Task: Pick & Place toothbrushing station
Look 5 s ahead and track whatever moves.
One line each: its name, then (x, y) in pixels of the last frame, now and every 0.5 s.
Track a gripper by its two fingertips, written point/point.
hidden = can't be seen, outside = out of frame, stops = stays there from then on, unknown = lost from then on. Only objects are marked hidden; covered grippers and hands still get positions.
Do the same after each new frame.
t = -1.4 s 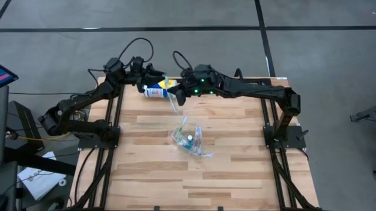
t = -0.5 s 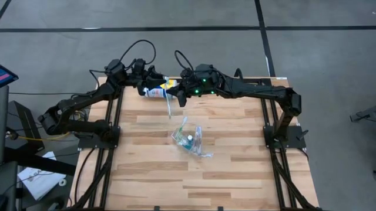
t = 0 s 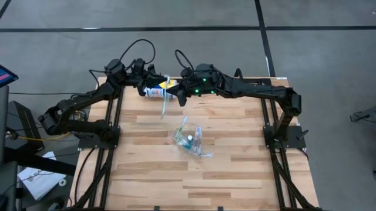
light blue toothbrush: (165, 98) (168, 102) (172, 107) (175, 111) (175, 120) (178, 125) (181, 128) stops
robot's left gripper: (167, 79)/(167, 79) (167, 80)/(167, 80) (168, 89)/(168, 89) (176, 102)/(176, 102) (173, 109)/(173, 109) (178, 115)/(178, 115) (181, 124)/(181, 124) (177, 127)/(177, 127) (176, 129)/(176, 132) (167, 105)/(167, 111) (141, 87)/(140, 92)
robot's right gripper: (166, 90)/(166, 90) (168, 99)/(171, 95) (181, 97)/(186, 92) (193, 89)/(198, 85) (200, 81)/(205, 77) (202, 79)/(206, 74) (201, 80)/(205, 75) (199, 80)/(203, 75) (197, 80)/(200, 75) (199, 58)/(201, 51) (223, 62)/(224, 55)

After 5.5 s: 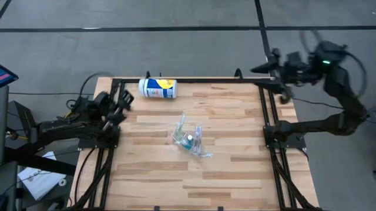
robot's left gripper: (135, 106)/(131, 112) (107, 121)/(102, 127) (103, 125)/(98, 131) (113, 116)/(109, 122) (130, 111)/(127, 116) (140, 105)/(138, 109) (142, 104)/(141, 107) (146, 93)/(147, 95) (155, 104)/(156, 108) (156, 109)/(156, 113) (156, 109)/(155, 113)
robot's right gripper: (250, 82)/(248, 71) (303, 96)/(300, 85) (326, 118)/(322, 106) (312, 120)/(312, 109) (267, 105)/(268, 98) (248, 105)/(248, 99) (241, 107)/(242, 101) (240, 116)/(239, 110) (238, 123)/(237, 116) (239, 131)/(236, 124) (238, 134)/(235, 127)

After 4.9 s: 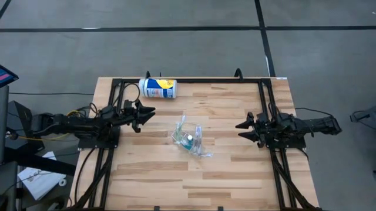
robot's left gripper: (156, 109)/(156, 113) (155, 109)/(155, 113) (151, 106)/(150, 110) (134, 101)/(132, 106) (124, 100)/(121, 105) (117, 101)/(115, 107) (143, 118)/(142, 124) (148, 125)/(147, 131) stops
robot's right gripper: (238, 134)/(235, 127) (237, 121)/(236, 118) stops

